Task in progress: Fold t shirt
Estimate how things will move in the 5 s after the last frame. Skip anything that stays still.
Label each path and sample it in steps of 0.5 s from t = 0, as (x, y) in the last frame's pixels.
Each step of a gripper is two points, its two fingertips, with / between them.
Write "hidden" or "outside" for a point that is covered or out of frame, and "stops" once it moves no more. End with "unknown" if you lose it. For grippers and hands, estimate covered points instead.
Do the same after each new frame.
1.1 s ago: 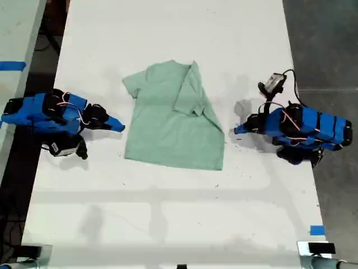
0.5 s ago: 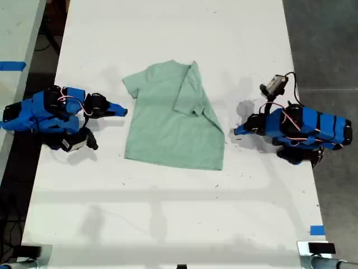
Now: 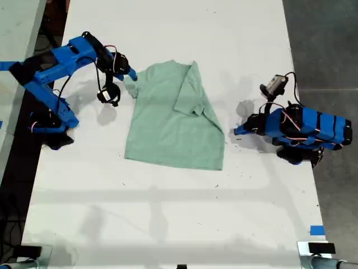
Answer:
robot's left gripper: (131, 70)/(138, 70) (128, 76)/(135, 76) (137, 72)/(138, 72) (172, 86)/(179, 85) (145, 60)/(145, 60) (127, 118)/(127, 118) (127, 122)/(127, 122) stops

